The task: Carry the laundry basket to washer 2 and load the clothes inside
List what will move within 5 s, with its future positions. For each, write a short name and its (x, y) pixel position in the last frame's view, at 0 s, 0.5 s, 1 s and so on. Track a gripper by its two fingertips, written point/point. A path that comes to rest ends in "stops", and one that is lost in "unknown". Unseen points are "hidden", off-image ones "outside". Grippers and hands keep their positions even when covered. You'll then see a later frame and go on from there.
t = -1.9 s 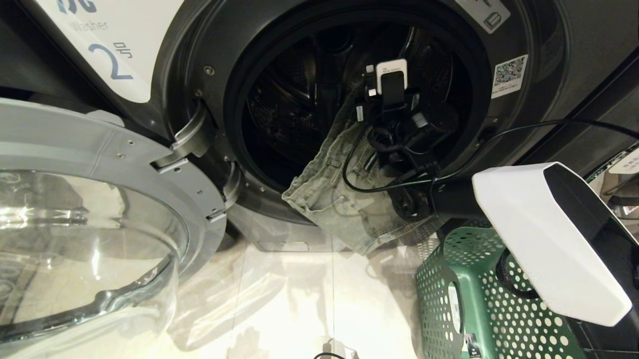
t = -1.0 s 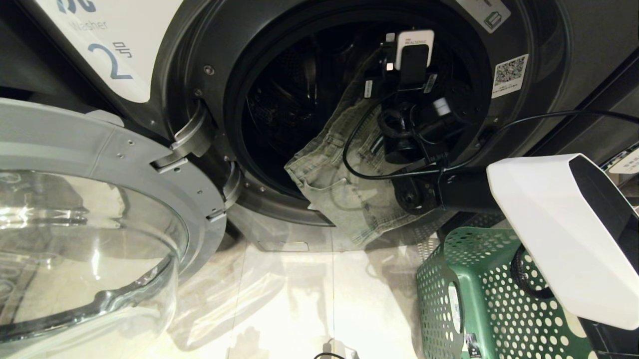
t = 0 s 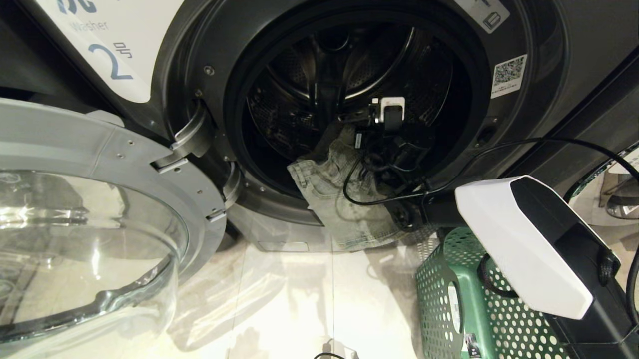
robot's right gripper: (374, 112)/(377, 112) (375, 120)/(377, 120) (369, 109)/(387, 110) (350, 125)/(383, 124) (348, 123)/(389, 122) (345, 136)/(391, 131) (316, 177)/(367, 163) (313, 191)/(366, 174) (324, 207)/(377, 187) (345, 233)/(365, 224) (369, 278)/(370, 277)

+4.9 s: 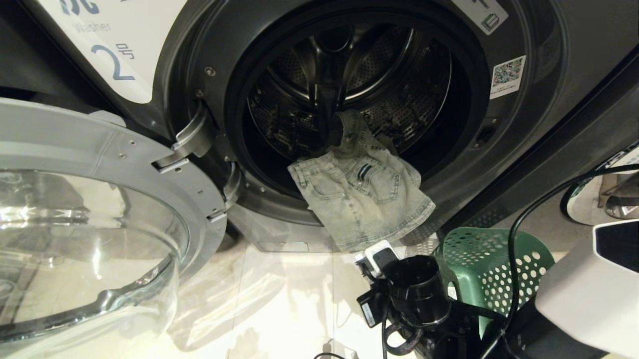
robot's right gripper: (368, 274)/(370, 274) (375, 296)/(377, 295) (375, 277)/(377, 277) (383, 265)/(384, 265) (376, 264)/(377, 265) (374, 257)/(375, 257) (365, 247)/(384, 257) (354, 230)/(379, 247) (356, 217)/(377, 234) (369, 228)/(371, 230) (366, 215)/(367, 217)

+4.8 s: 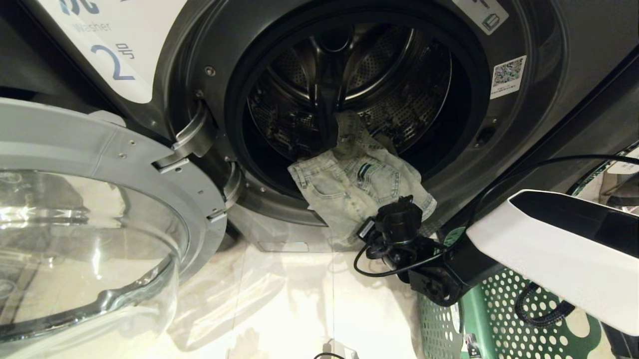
light denim shorts: (360, 185) (357, 175) (354, 165) (351, 155) (346, 141) (347, 135) (348, 138) (350, 143) stops
robot's right gripper: (369, 225)/(371, 226) (361, 192)/(364, 193) (356, 140)/(359, 141) (345, 120)/(348, 119) (341, 93)/(344, 92) (345, 86)/(349, 85) (355, 86)/(359, 85) (339, 101)/(366, 94) (331, 125)/(368, 115) (335, 129)/(378, 127) (321, 144)/(370, 138)

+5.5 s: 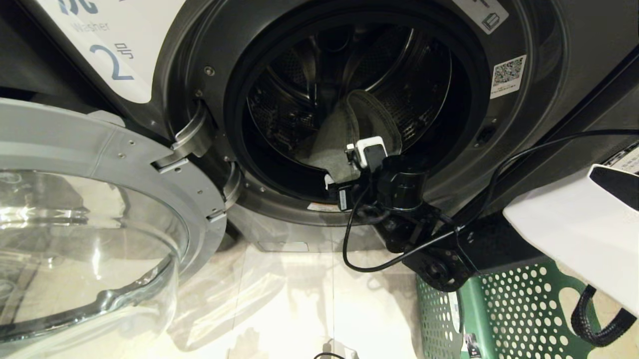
robot's right gripper: (327, 175)/(373, 165) (335, 191)/(379, 183) (339, 193)/(382, 188) (343, 181)/(389, 176) (350, 190)/(398, 185) (354, 209)/(401, 204) (345, 200)/(391, 196) (347, 202)/(393, 200) (353, 198)/(401, 196) stops

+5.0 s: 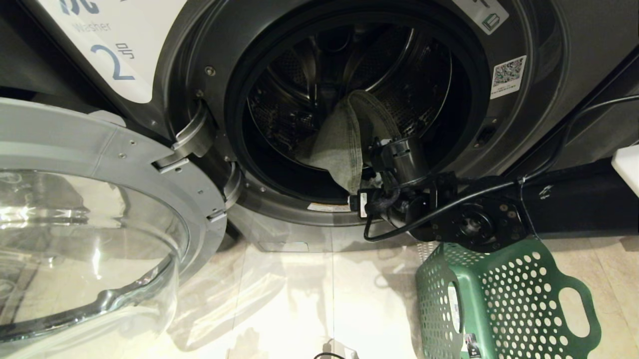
robot's right gripper: (351, 196)/(401, 195) (368, 200)/(419, 200) (369, 193)/(420, 197) (370, 189)/(421, 194) (371, 184)/(422, 191) (369, 186)/(420, 193) (361, 190)/(410, 196) (350, 192)/(396, 194) (348, 188)/(390, 184) (349, 164)/(392, 158) (342, 155)/(386, 149)

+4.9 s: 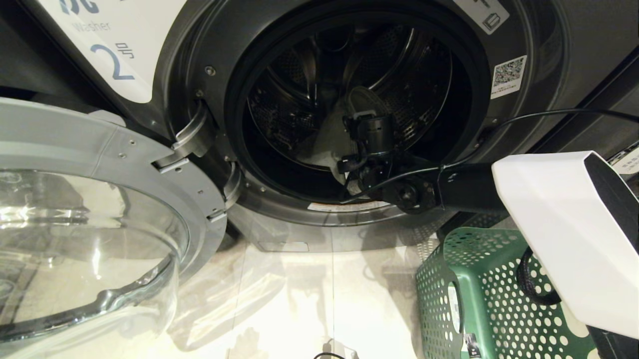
robot's right gripper: (344, 157)/(388, 151) (345, 172)/(392, 163) (347, 192)/(390, 171) (345, 203)/(379, 173) (347, 197)/(377, 167) (360, 186)/(388, 155) (355, 171)/(383, 140) (358, 159)/(389, 132) (349, 135)/(389, 117) (327, 139)/(373, 123) (345, 220)/(394, 205)

